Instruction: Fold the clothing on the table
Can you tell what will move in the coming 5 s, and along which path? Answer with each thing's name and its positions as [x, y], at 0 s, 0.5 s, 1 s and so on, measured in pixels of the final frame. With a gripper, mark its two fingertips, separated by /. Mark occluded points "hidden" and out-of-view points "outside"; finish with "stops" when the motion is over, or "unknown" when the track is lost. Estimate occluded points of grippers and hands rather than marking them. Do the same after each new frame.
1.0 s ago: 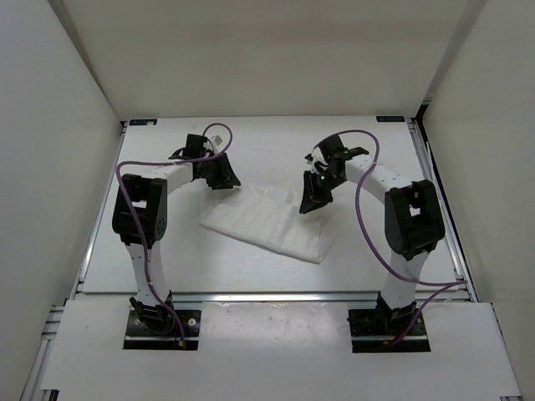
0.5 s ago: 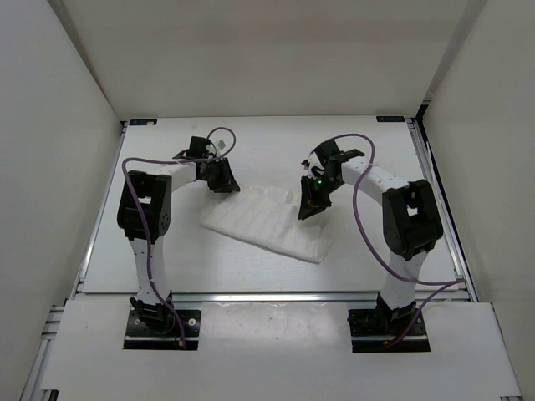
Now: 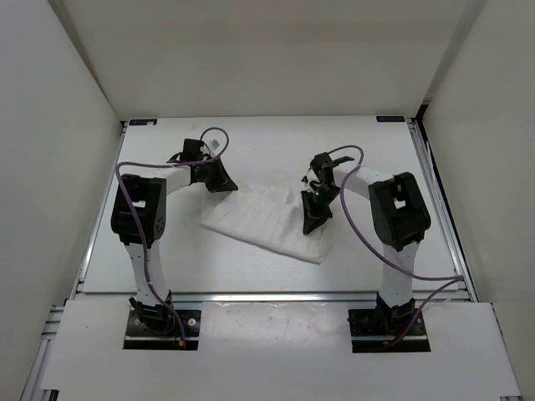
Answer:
white cloth: [269, 221] [262, 224] [259, 226] [259, 226] [260, 226] [270, 227] [280, 227] [287, 227] [273, 229] [258, 231] [246, 232]
robot's left gripper: [236, 188]/[236, 188] [223, 194]/[223, 194] [212, 206]/[218, 203] [213, 192]/[223, 185] [218, 220]/[221, 218] [217, 224]/[220, 222] [224, 226]/[226, 226] [250, 229]/[252, 229] [244, 227]/[245, 227] [234, 223]/[235, 223] [228, 224]/[229, 224]
robot's right gripper: [305, 232]/[306, 232] [306, 234]/[307, 234] [305, 230]/[307, 231] [317, 217]/[328, 221] [319, 236]/[333, 244] [305, 234]/[317, 241] [314, 232]/[314, 232] [333, 226]/[333, 226] [272, 200]/[272, 200] [247, 227]/[247, 227] [223, 223]/[228, 223]

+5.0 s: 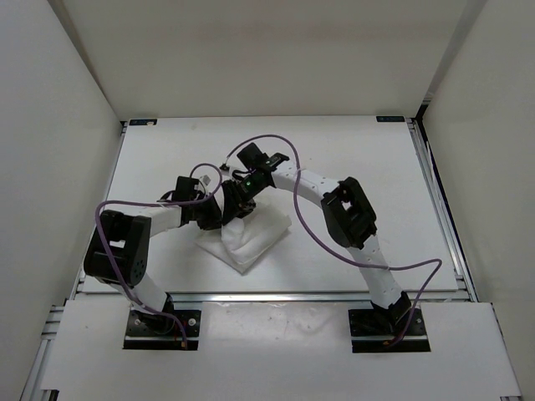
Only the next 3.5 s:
white cloth: [246, 232] [238, 229] [237, 228] [235, 228] [231, 227] [226, 227] stops
robot's left gripper: [228, 224]/[229, 224] [213, 206]/[214, 205] [209, 187]/[210, 186] [233, 209]/[234, 208] [208, 236]/[210, 236] [200, 211]/[206, 206] [186, 225]/[204, 212] [175, 244]/[196, 230]
robot's right gripper: [223, 223]/[228, 224] [243, 198]/[248, 198] [250, 228]/[250, 228] [235, 228]/[235, 228] [268, 195]/[268, 195] [304, 196]/[309, 197] [338, 206]/[347, 211] [341, 217]/[350, 223]

